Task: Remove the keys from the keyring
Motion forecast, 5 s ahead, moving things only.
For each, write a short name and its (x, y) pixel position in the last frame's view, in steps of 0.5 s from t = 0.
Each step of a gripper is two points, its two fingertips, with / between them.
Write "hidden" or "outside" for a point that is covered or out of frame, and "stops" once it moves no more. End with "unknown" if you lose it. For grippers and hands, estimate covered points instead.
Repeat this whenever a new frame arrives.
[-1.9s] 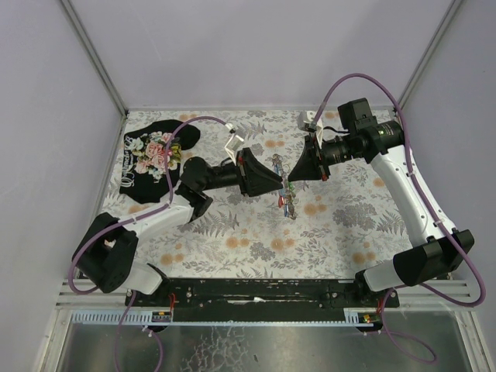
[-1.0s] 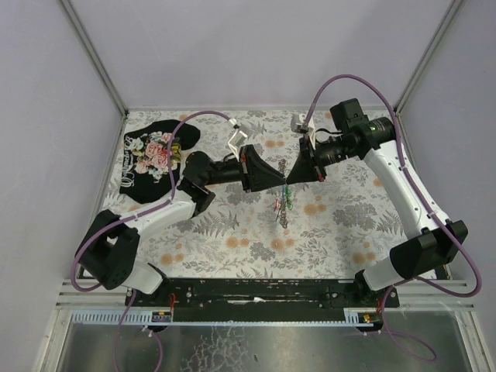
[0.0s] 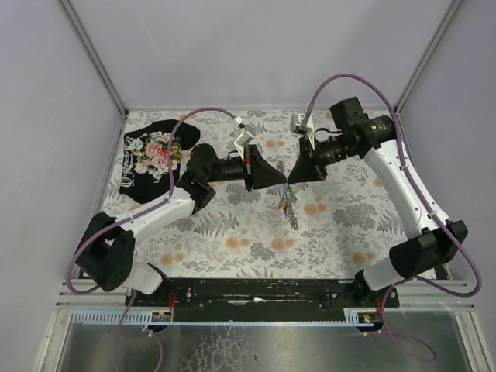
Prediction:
large metal keyring with coloured key tags: (288, 196) (277, 186) (267, 176) (263, 173) (262, 172) (263, 174) (264, 174) (265, 176) (267, 175) (263, 177) (264, 181)
robot's left gripper: (286, 177)/(286, 178) (273, 178)/(273, 178) (263, 159)/(263, 160) (267, 155)/(267, 155) (268, 154)/(268, 154) (268, 154)/(268, 155) (269, 156)/(269, 156) (270, 156)/(270, 156) (270, 156)/(270, 157) (271, 157)/(271, 157) (268, 160)/(268, 160)
robot's right gripper: (288, 181)/(288, 181) (286, 177)/(285, 169) (281, 170)/(280, 164) (270, 169)/(269, 167) (272, 173)/(271, 167) (276, 163)/(274, 157) (274, 165)/(272, 159) (272, 169)/(269, 164) (272, 170)/(270, 165) (272, 168)/(271, 168) (273, 170)/(273, 170)

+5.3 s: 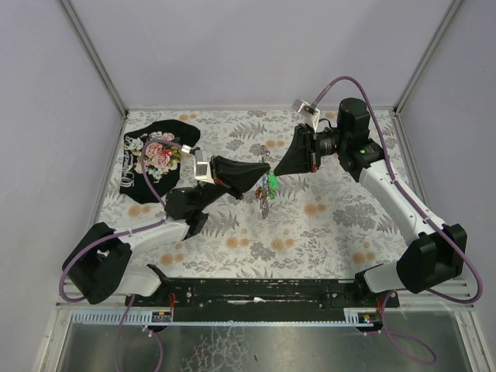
large metal keyring with coloured key tags: (266, 182) (265, 182) (267, 184) (268, 185) (269, 185) (270, 183) (270, 179) (279, 174) (282, 174) (280, 176) (279, 181)
robot's left gripper: (268, 163)/(268, 163) (268, 166)/(268, 166) (272, 169)/(272, 170) (273, 170)/(273, 171) (273, 169)/(273, 170) (274, 165)/(274, 165) (272, 160)/(272, 161) (283, 156)/(283, 156) (284, 155)/(284, 156) (284, 155)/(284, 155) (281, 153)/(281, 157)
robot's right gripper: (274, 172)/(274, 172) (274, 174)/(274, 174) (274, 176)/(273, 175) (279, 177)/(277, 169) (279, 183)/(277, 176) (277, 177)/(275, 170) (285, 170)/(285, 161) (288, 167)/(287, 161) (287, 162)/(286, 156) (283, 163)/(282, 160) (282, 163)/(282, 163)

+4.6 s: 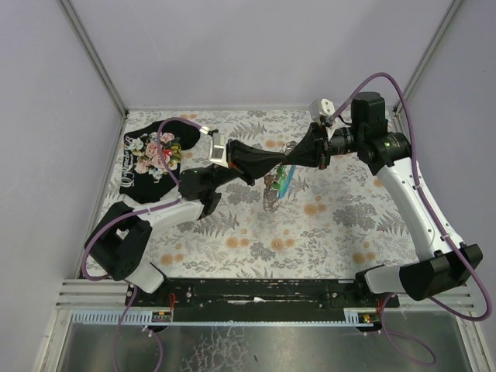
large metal keyring with coloured key tags: (279, 177) (280, 182) (284, 185) (285, 189) (286, 193) (287, 194) (287, 197) (287, 195) (287, 195) (278, 196) (269, 184)
robot's left gripper: (283, 153)/(283, 154) (270, 154)/(272, 162) (267, 173)/(268, 179) (278, 185)/(279, 189) (282, 187)/(283, 191) (285, 188)/(286, 192) (287, 189)/(288, 191) (288, 188)/(288, 190) (288, 187)/(288, 188) (276, 187)/(276, 188) (266, 172)/(266, 172)
robot's right gripper: (282, 161)/(282, 161) (283, 168)/(283, 168) (285, 177)/(285, 177) (285, 183)/(285, 183) (288, 185)/(288, 185) (289, 188)/(289, 188) (291, 187)/(291, 187) (291, 186)/(291, 186) (291, 187)/(291, 186) (292, 175)/(291, 163) (280, 172)/(278, 163)

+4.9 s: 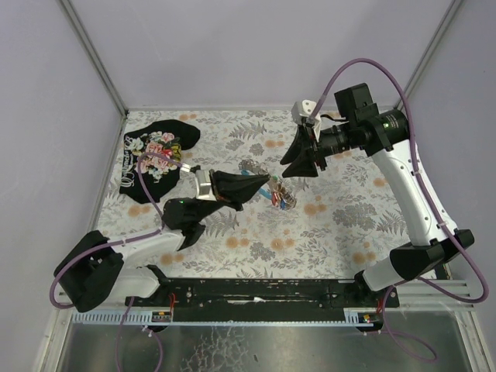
large metal keyring with coloured key tags: (269, 184) (269, 182) (270, 181) (271, 182) (272, 185) (278, 188) (286, 189) (285, 190) (283, 192) (280, 183) (275, 178)
robot's left gripper: (268, 176)/(268, 176) (266, 171)/(267, 172) (270, 173)/(270, 174) (270, 173)/(270, 174) (257, 173)/(259, 179) (270, 181)/(272, 186) (278, 186)/(279, 191) (282, 190)/(284, 196) (283, 189)/(284, 194) (275, 186)/(277, 192) (270, 186)/(272, 192)
robot's right gripper: (282, 175)/(281, 164) (277, 171)/(274, 162) (272, 174)/(270, 170) (270, 170)/(270, 170) (277, 169)/(277, 169) (280, 177)/(280, 177) (287, 181)/(287, 181) (286, 180)/(286, 180) (283, 183)/(283, 183) (286, 171)/(286, 171) (278, 170)/(278, 170)

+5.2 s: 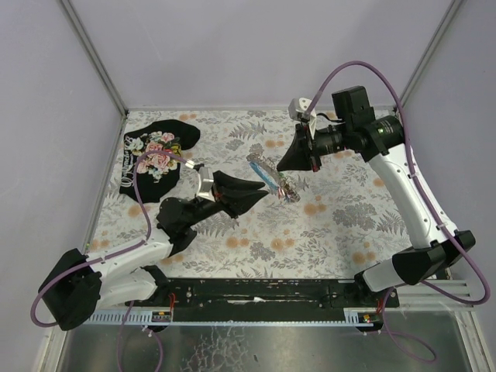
large metal keyring with coloured key tags: (273, 177) (271, 178) (267, 168) stops
robot's left gripper: (266, 184)/(268, 190) (256, 175)/(258, 180) (250, 169)/(251, 171) (257, 161)/(257, 161) (259, 156)/(258, 156) (263, 157)/(263, 156) (265, 154)/(264, 153) (262, 152)/(261, 152) (265, 152)/(265, 152) stops
robot's right gripper: (277, 168)/(277, 168) (270, 165)/(270, 165) (269, 151)/(269, 151) stops

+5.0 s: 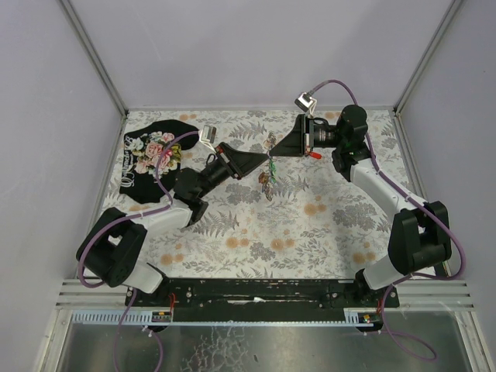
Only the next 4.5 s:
robot's right gripper: (270, 152)/(270, 152) (270, 154)/(270, 154) (270, 154)/(270, 154) (270, 154)/(270, 154) (274, 150)/(273, 150) (286, 154)/(284, 151) (284, 154)/(284, 148) (283, 166)/(282, 162) (281, 165)/(279, 160) (282, 163)/(281, 158)

